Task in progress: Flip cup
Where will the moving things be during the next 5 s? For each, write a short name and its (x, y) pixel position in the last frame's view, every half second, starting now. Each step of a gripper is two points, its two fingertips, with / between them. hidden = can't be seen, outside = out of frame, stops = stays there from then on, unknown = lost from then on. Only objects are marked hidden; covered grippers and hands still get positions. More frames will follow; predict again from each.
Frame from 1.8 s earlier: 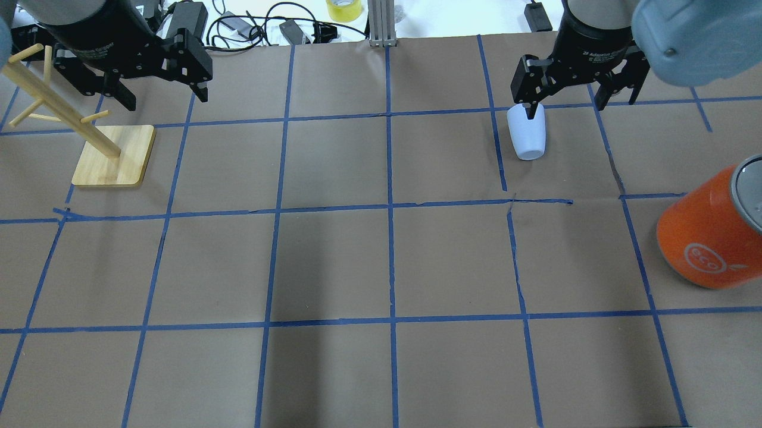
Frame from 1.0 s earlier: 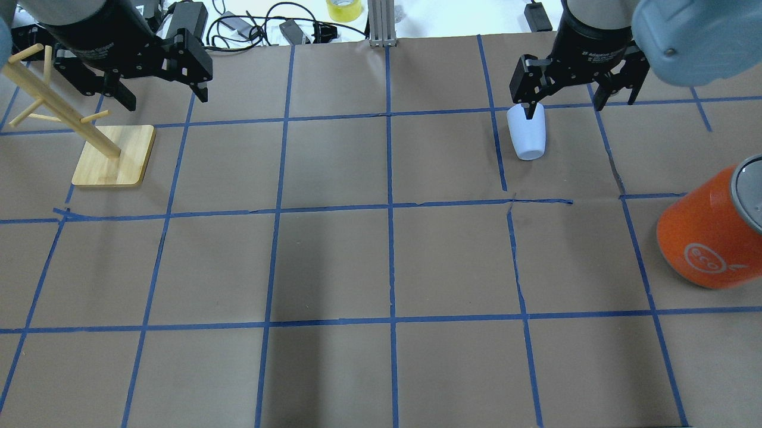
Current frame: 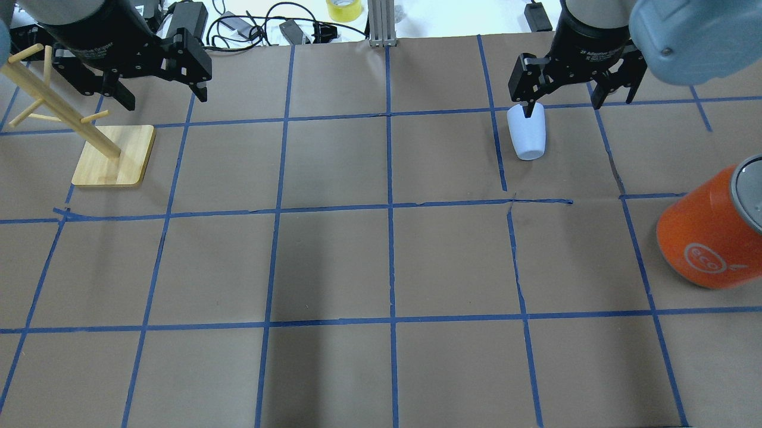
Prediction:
light blue cup: (526, 131) (526, 131) (526, 131) (526, 131) (526, 131) (526, 131) (526, 131) (528, 125) (493, 117) (432, 126) (366, 143)
robot's left gripper: (136, 105)/(202, 96) (136, 104)/(202, 95) (136, 104)/(202, 95) (136, 103)/(202, 93) (140, 101)/(206, 90) (141, 100)/(206, 89) (142, 102)/(207, 90) (144, 106)/(209, 95) (156, 110)/(217, 96) (172, 117)/(229, 101) (177, 122)/(233, 109)
robot's right gripper: (529, 112)/(592, 104) (538, 110)/(601, 103) (557, 103)/(617, 100) (535, 107)/(585, 104) (518, 116)/(561, 115) (510, 125)/(550, 125) (507, 132)/(545, 133) (510, 131)/(542, 132) (483, 119)/(514, 110) (410, 140)/(430, 115) (364, 162)/(375, 132)

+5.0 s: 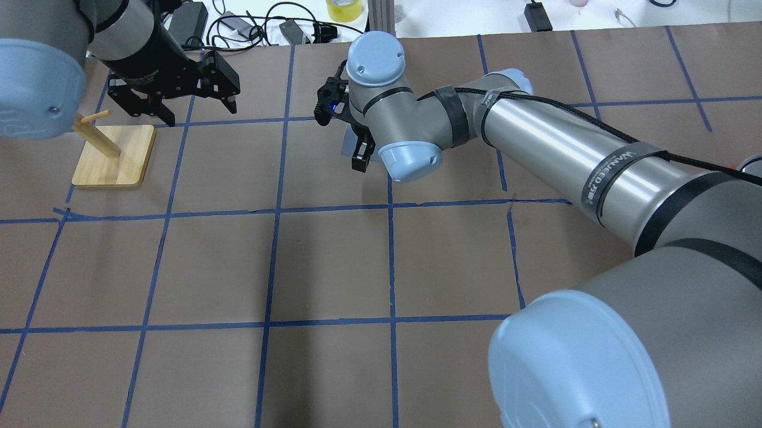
light blue cup: (367, 143) (353, 160) (346, 171) (343, 176) stops
robot's left gripper: (176, 122)/(232, 109) (186, 141)/(240, 128) (190, 144)/(245, 130) (197, 144)/(251, 129) (199, 143)/(252, 128) (199, 143)/(251, 127) (206, 144)/(250, 122) (246, 129)/(279, 104) (279, 135)/(304, 112) (296, 155)/(318, 132) (303, 165)/(324, 143)
robot's right gripper: (365, 162)/(376, 132) (349, 182)/(353, 151) (345, 192)/(348, 162) (342, 196)/(345, 165) (341, 190)/(345, 153) (370, 167)/(389, 132) (466, 140)/(506, 119) (546, 134)/(595, 119) (570, 137)/(623, 122) (572, 127)/(631, 122) (553, 120)/(617, 125)

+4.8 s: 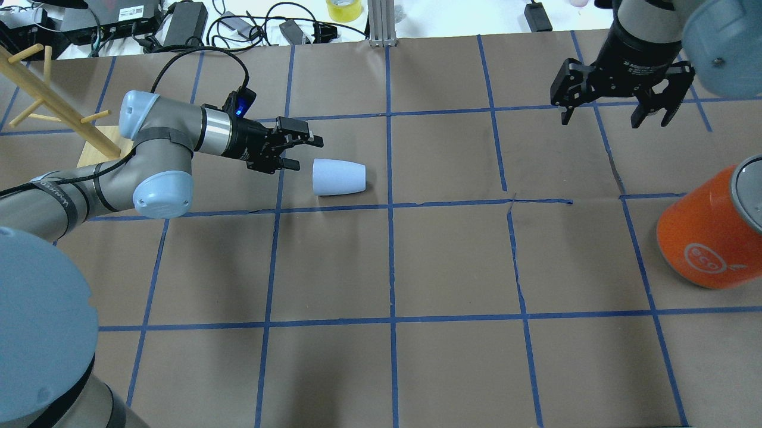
light blue cup: (339, 177) (339, 177) (339, 177) (340, 177) (344, 174) (342, 167) (330, 156) (294, 143) (240, 129) (220, 126) (219, 129)
robot's left gripper: (301, 165)/(323, 142) (307, 165)/(328, 143) (318, 168)/(339, 148) (326, 167)/(345, 150) (336, 156)/(342, 151) (339, 149)/(340, 147) (332, 132)/(334, 130) (297, 124)/(300, 123) (242, 107)/(245, 106) (227, 107)/(230, 107) (229, 111)/(232, 111)
robot's right gripper: (565, 119)/(629, 123) (545, 123)/(611, 130) (545, 125)/(611, 132) (545, 126)/(610, 133) (544, 128)/(609, 135) (544, 130)/(609, 137) stops

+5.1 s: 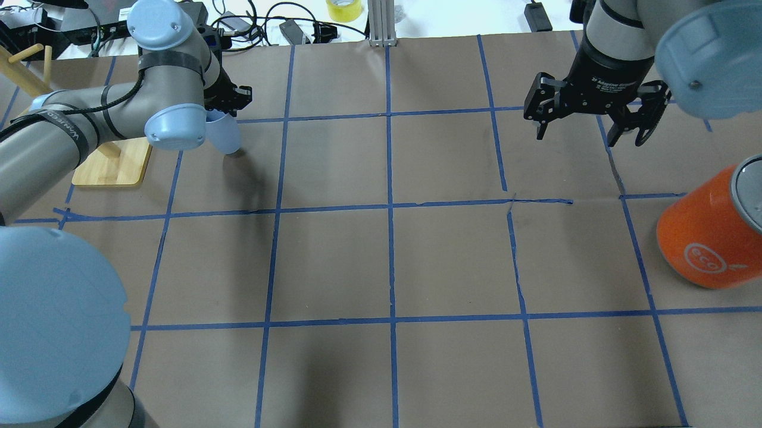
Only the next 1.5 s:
robot's left gripper: (230, 112)/(233, 112) (224, 111)/(237, 110) (186, 99)/(234, 95) (150, 93)/(212, 81)
robot's right gripper: (542, 134)/(607, 141) (542, 135)/(606, 142) (541, 134)/(606, 141) (546, 117)/(613, 124)

